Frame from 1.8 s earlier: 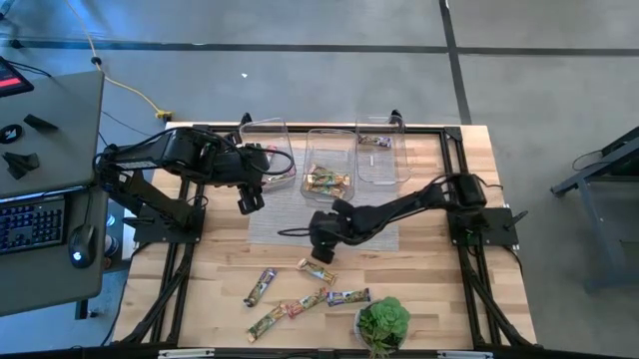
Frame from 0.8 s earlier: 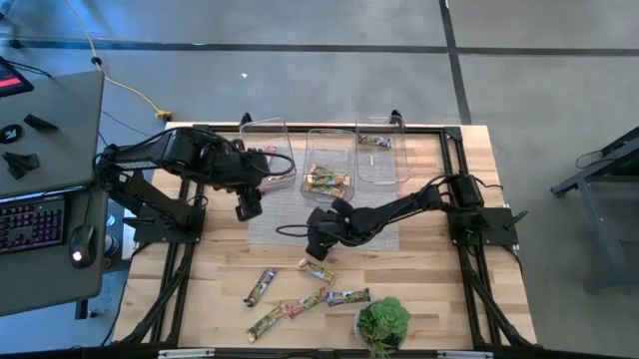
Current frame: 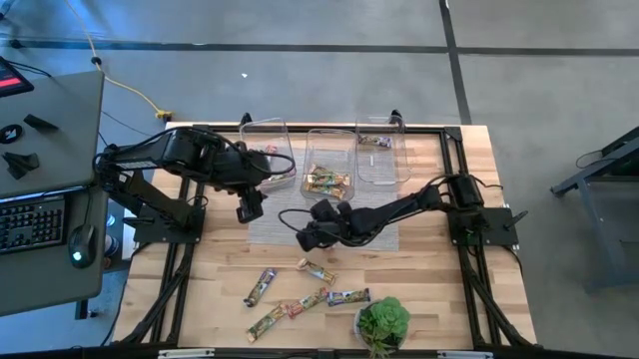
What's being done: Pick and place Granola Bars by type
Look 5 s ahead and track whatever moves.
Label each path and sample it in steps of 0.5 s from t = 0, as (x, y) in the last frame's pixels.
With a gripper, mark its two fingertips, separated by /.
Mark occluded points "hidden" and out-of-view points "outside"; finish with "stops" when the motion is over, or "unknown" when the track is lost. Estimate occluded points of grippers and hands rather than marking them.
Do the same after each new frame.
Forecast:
red granola bar: hidden hidden hidden hidden (319, 227) (318, 227) (315, 229) (313, 230) hidden (272, 154) (268, 155)
robot's left gripper: (262, 179)/(266, 196) (272, 178)/(276, 195) (274, 178)/(279, 195) (275, 178)/(279, 195) (275, 178)/(279, 195) (275, 178)/(279, 195) (277, 179)/(282, 195) (273, 184)/(277, 200) (254, 183)/(261, 198) (227, 145)/(236, 160) (229, 147)/(238, 161)
robot's right gripper: (309, 222)/(316, 218) (310, 221)/(318, 218) (313, 231)/(328, 223) (316, 232)/(329, 224) (310, 235)/(322, 225) (309, 238)/(320, 227) (311, 235)/(321, 225) (300, 244)/(303, 238) (275, 190)/(278, 183) (272, 157)/(274, 151) (266, 160)/(270, 155)

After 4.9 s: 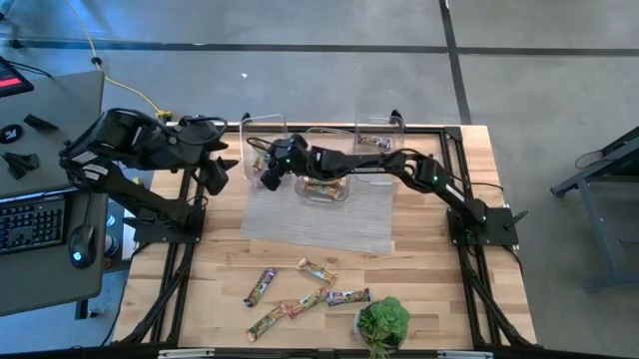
robot's left gripper: (228, 146)/(237, 161) (231, 150)/(240, 165) (231, 150)/(240, 164) (231, 150)/(240, 165) (232, 150)/(242, 165) (233, 150)/(242, 165) (233, 152)/(242, 167) (239, 165)/(245, 181) (248, 182)/(251, 198) (242, 224)/(249, 238) (258, 273)/(264, 285)
robot's right gripper: (266, 160)/(270, 155) (266, 163)/(270, 158) (265, 164)/(269, 160) (265, 162)/(269, 158) (265, 161)/(269, 157) (266, 159)/(272, 151) (252, 173)/(256, 162) (288, 187)/(289, 175) (326, 216)/(326, 204) (339, 225)/(340, 214) (335, 232)/(337, 222)

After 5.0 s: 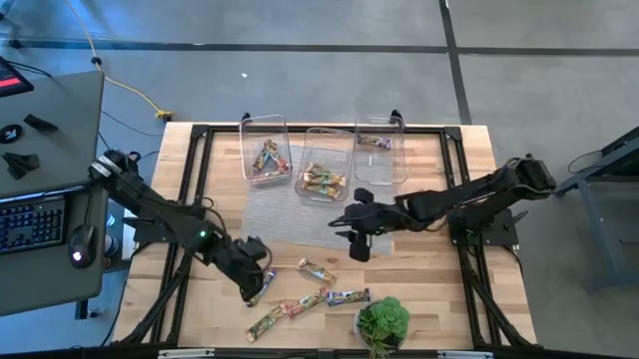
blue granola bar: (260, 287) (260, 287) (260, 287) (262, 286) (263, 284) (271, 268) (275, 259) (278, 257) hidden hidden hidden
robot's left gripper: (258, 273)/(264, 285) (253, 279)/(260, 290) (257, 283)/(265, 294) (261, 281)/(268, 292) (259, 279)/(263, 284) (265, 255)/(270, 263) (268, 248)/(274, 258) (286, 247)/(293, 256) (284, 239)/(291, 250) (282, 241)/(289, 255) (288, 247)/(292, 254)
robot's right gripper: (335, 232)/(337, 222) (338, 243)/(338, 233) (336, 244)/(335, 234) (336, 244)/(335, 233) (336, 244)/(335, 233) (336, 244)/(335, 234) (336, 244)/(335, 233) (338, 242)/(337, 231) (351, 250)/(349, 238) (353, 253)/(350, 242) (356, 256)/(353, 246)

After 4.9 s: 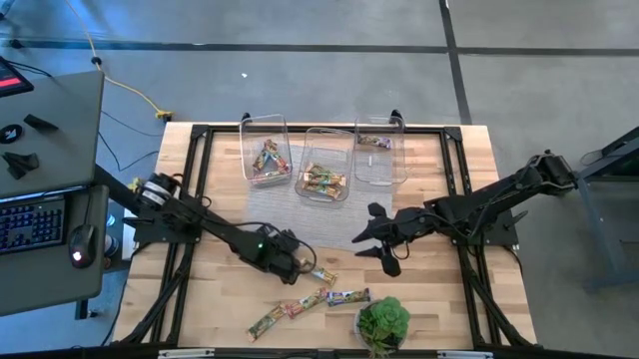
blue granola bar: hidden hidden hidden (381, 149) (382, 158) (382, 164) stops
robot's left gripper: (285, 245)/(290, 253) (326, 221)/(329, 226) (372, 145)/(374, 150) (382, 144)/(384, 149) (380, 144)/(383, 152) (386, 135)/(389, 148) (338, 133)/(338, 147) (303, 140)/(306, 153) stops
robot's right gripper: (355, 254)/(353, 243) (380, 266)/(375, 255) (386, 238)/(386, 226) (386, 237)/(386, 225) (385, 237)/(385, 225) (385, 237)/(385, 226) (372, 235)/(373, 224) (327, 260)/(328, 250) (310, 274)/(311, 263) (314, 274)/(315, 264) (319, 267)/(320, 257)

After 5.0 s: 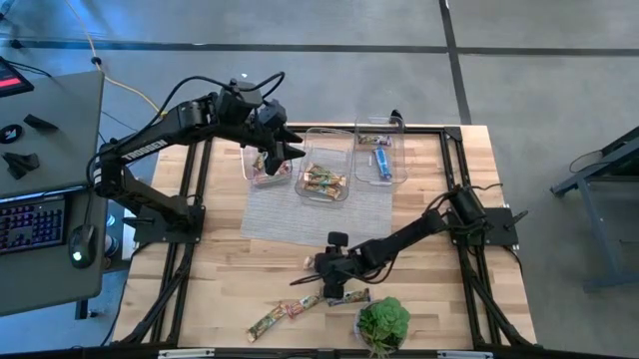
yellow granola bar: (321, 271) (321, 265) (319, 214) (318, 176) (318, 178) stops
robot's left gripper: (302, 141)/(305, 154) (302, 141)/(305, 153) (300, 143)/(303, 155) (299, 143)/(302, 156) (299, 144)/(302, 157) (298, 145)/(301, 158) (298, 145)/(301, 158) (298, 145)/(301, 158) (298, 145)/(301, 158) (303, 139)/(306, 151) (269, 197)/(273, 209)
robot's right gripper: (319, 267)/(320, 257) (319, 265)/(319, 258) (315, 197)/(316, 190) (322, 173)/(323, 167) (323, 174)/(325, 168) (324, 175)/(325, 170) (322, 173)/(324, 167) (315, 187)/(317, 175) (314, 253)/(310, 240) (318, 266)/(315, 251) (321, 260)/(318, 246)

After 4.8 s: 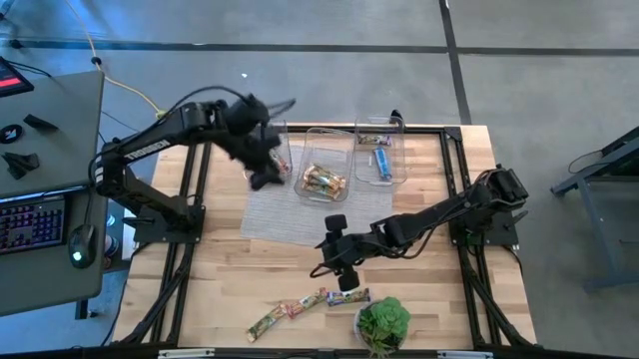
red granola bar: (307, 303) (307, 303) (307, 303) (307, 303) (307, 303) hidden hidden hidden (266, 160) stops
robot's left gripper: (281, 173)/(284, 183) (265, 235)/(270, 250) (275, 276)/(281, 290) (296, 295)/(301, 310) (299, 298)/(304, 312) (299, 301)/(303, 310) (276, 247)/(280, 254) (260, 156)/(266, 160) (264, 151)/(270, 153) stops
robot's right gripper: (319, 264)/(316, 250) (321, 256)/(319, 242) (324, 258)/(322, 244) (325, 258)/(323, 244) (335, 256)/(333, 243) (337, 261)/(335, 248) (341, 257)/(339, 243) (343, 254)/(342, 240) (345, 253)/(344, 240) (342, 249)/(341, 235) (341, 250)/(340, 236)

